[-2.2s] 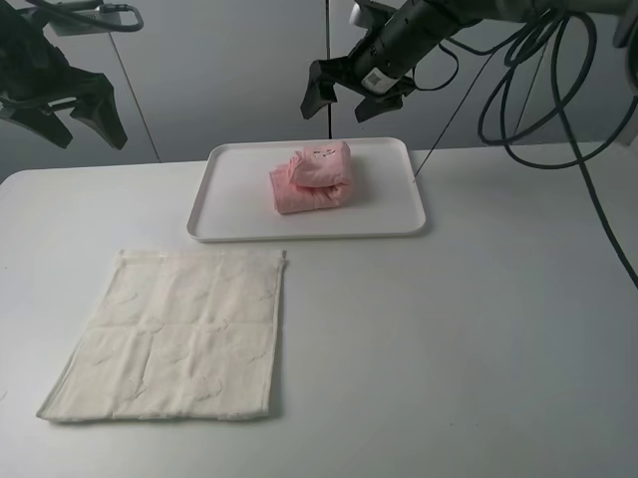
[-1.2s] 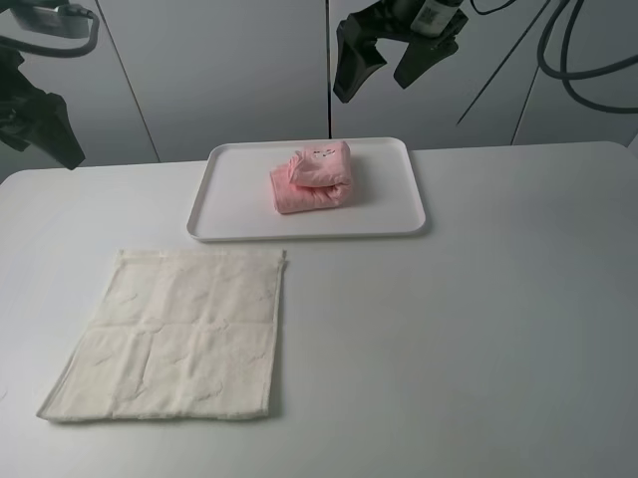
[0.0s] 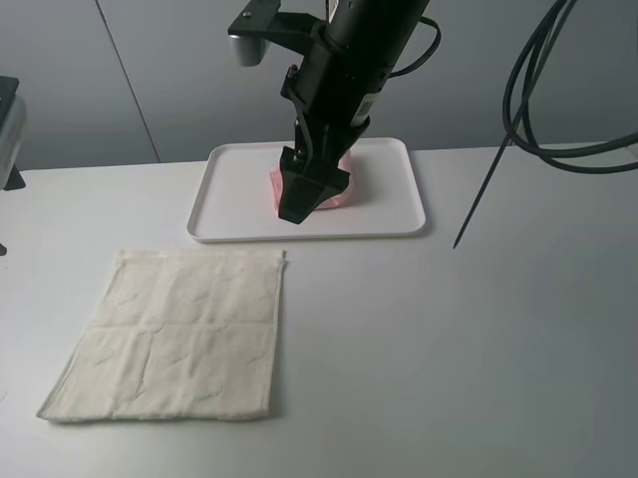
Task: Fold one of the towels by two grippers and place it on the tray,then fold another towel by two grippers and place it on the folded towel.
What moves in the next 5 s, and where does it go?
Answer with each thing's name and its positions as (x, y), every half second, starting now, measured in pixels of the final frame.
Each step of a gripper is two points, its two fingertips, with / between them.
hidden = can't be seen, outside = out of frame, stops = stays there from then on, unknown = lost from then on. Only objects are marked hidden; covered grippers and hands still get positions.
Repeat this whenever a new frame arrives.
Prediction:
left gripper: (4, 252)/(23, 186) (13, 347)/(46, 278) (10, 408)/(54, 331) (5, 430)/(48, 356) (13, 432)/(50, 365) (24, 432)/(56, 371) (33, 432)/(60, 377) (37, 433)/(62, 380) (41, 434)/(65, 382) (43, 435)/(66, 385) (45, 433)/(65, 388)
right gripper: (292, 222)/(311, 205) (275, 286)/(294, 262) (280, 359)/(293, 327) (258, 388)/(273, 358) (251, 405)/(265, 371) (249, 422)/(262, 384) (248, 439)/(259, 397) (249, 454)/(260, 413) (250, 469)/(261, 429) (250, 476)/(258, 444) (246, 476)/(251, 458)

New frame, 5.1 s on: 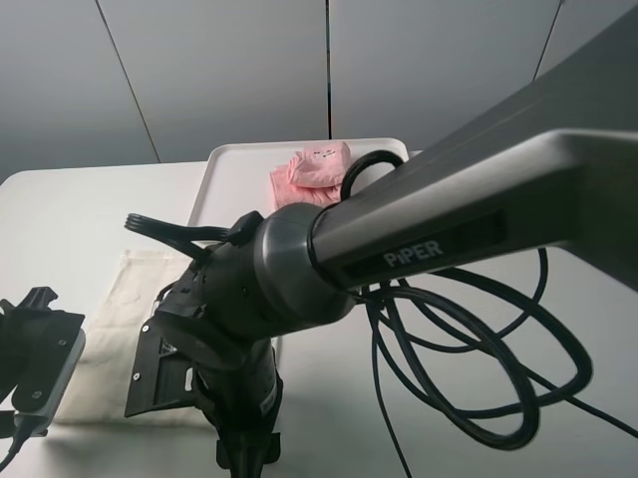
cream towel: (176, 339) (177, 339) (178, 340) (178, 340) (179, 340) (179, 341) (178, 344) (177, 346) (178, 348) (183, 329) (188, 310)
left gripper: (45, 433)/(65, 388) (47, 431)/(63, 398) (49, 429)/(61, 407) (51, 425)/(58, 413) (55, 423)/(60, 413) (59, 416)/(64, 408) (62, 407)/(66, 399) (62, 403)/(66, 395) (63, 393)/(67, 384) (71, 370)/(76, 353) (79, 348)/(86, 323)
right gripper: (245, 476)/(250, 460) (242, 476)/(247, 467) (240, 476)/(245, 473) (240, 476)/(245, 473) (240, 476)/(245, 473) (240, 476)/(245, 473) (239, 476)/(244, 473) (234, 476)/(239, 473) (228, 470)/(233, 466) (223, 426)/(229, 423) (219, 383)/(225, 380)

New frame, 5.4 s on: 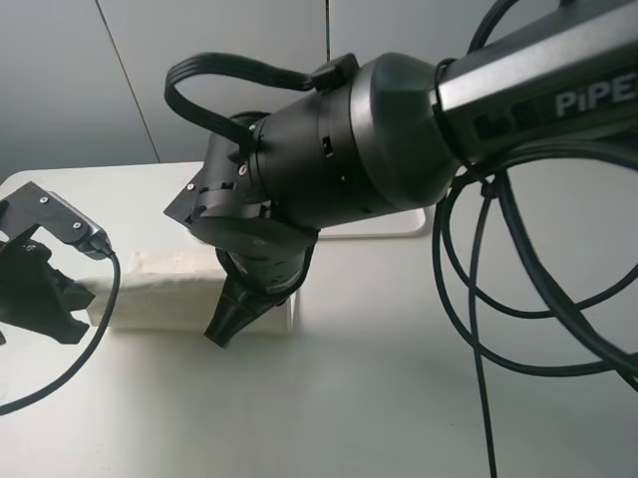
left gripper: (86, 328)/(94, 297) (85, 300)/(101, 269) (81, 276)/(108, 250) (73, 261)/(112, 249) (58, 265)/(113, 263) (64, 279)/(118, 285) (64, 282)/(118, 292) (68, 279)/(121, 289) (71, 279)/(123, 288) stops
right gripper: (215, 345)/(222, 342) (219, 327)/(239, 327) (243, 312)/(283, 303) (310, 302)/(383, 262) (313, 305)/(381, 265) (301, 299)/(367, 260) (295, 299)/(361, 260) (294, 300)/(361, 261) (285, 298)/(353, 264) (271, 296)/(342, 268) (258, 294)/(331, 272)

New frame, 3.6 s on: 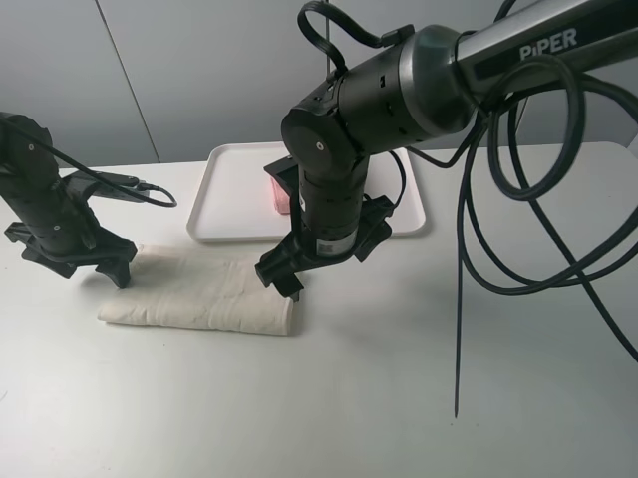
cream towel: (200, 291) (200, 291) (200, 291) (200, 291) (200, 291) (200, 291) (201, 290) (199, 289) (198, 288) (190, 287) (180, 286)
right gripper: (294, 300)/(361, 261) (281, 298)/(350, 265) (268, 296)/(339, 269) (255, 294)/(328, 273) (254, 308)/(326, 289) (251, 307)/(317, 294) (262, 304)/(301, 296) (265, 302)/(282, 296) (266, 299)/(281, 292) (248, 287)/(263, 279) (224, 281)/(241, 273)

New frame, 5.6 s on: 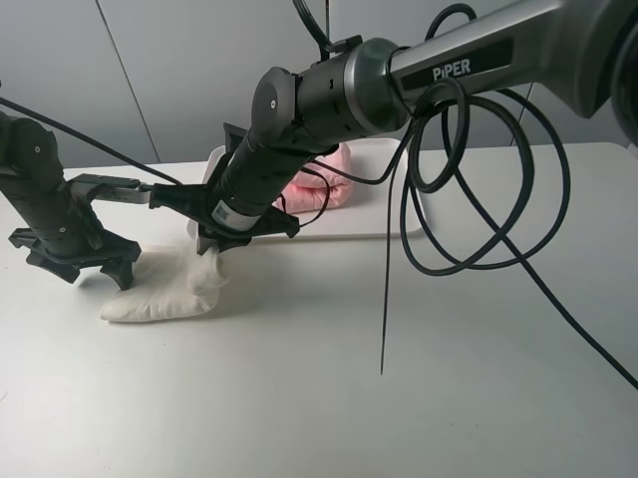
cream towel: (168, 284) (163, 285) (162, 285) (161, 285) (160, 285) (159, 285) (157, 286) (156, 285) (155, 284) (152, 281) (151, 279)
left gripper: (73, 283)/(126, 290) (73, 283)/(126, 290) (73, 283)/(126, 289) (75, 282)/(128, 288) (76, 282)/(129, 287) (78, 284)/(129, 286) (78, 281)/(129, 282) (73, 263)/(125, 268) (57, 234)/(111, 241) (39, 208)/(96, 215) (35, 203)/(93, 211)
right gripper: (199, 254)/(215, 250) (185, 256)/(201, 254) (173, 258)/(189, 258) (164, 253)/(180, 254) (156, 258)/(172, 259) (147, 265)/(163, 266) (140, 271)/(157, 271) (140, 270)/(157, 270) (139, 268)/(157, 269) (112, 247)/(148, 260) (128, 247)/(175, 260)

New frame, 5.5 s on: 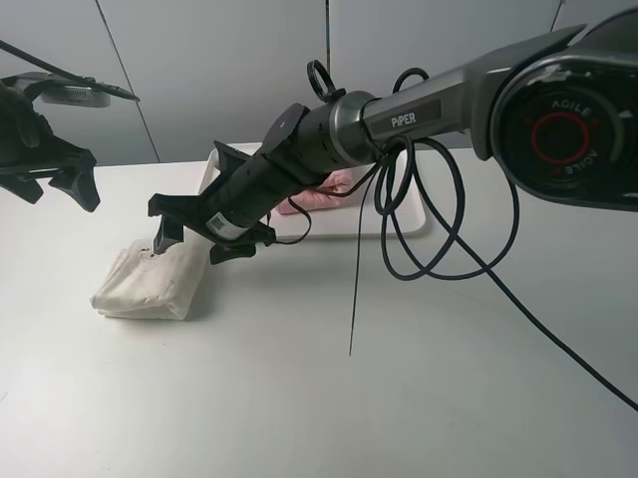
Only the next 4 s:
cream towel: (151, 279) (151, 279) (149, 279) (143, 279) (138, 278) (137, 279) (137, 281) (120, 282) (96, 258)
left gripper: (35, 203)/(93, 211) (35, 203)/(93, 211) (38, 203)/(95, 211) (40, 204)/(97, 211) (40, 204)/(97, 211) (40, 204)/(97, 211) (40, 204)/(97, 211) (34, 196)/(92, 204) (11, 167)/(74, 176)
right gripper: (157, 253)/(211, 263) (163, 269)/(218, 278) (156, 270)/(204, 283) (155, 268)/(193, 278) (152, 267)/(186, 277) (152, 271)/(184, 281) (159, 274)/(176, 279) (143, 273)/(159, 276) (114, 242)/(135, 246)

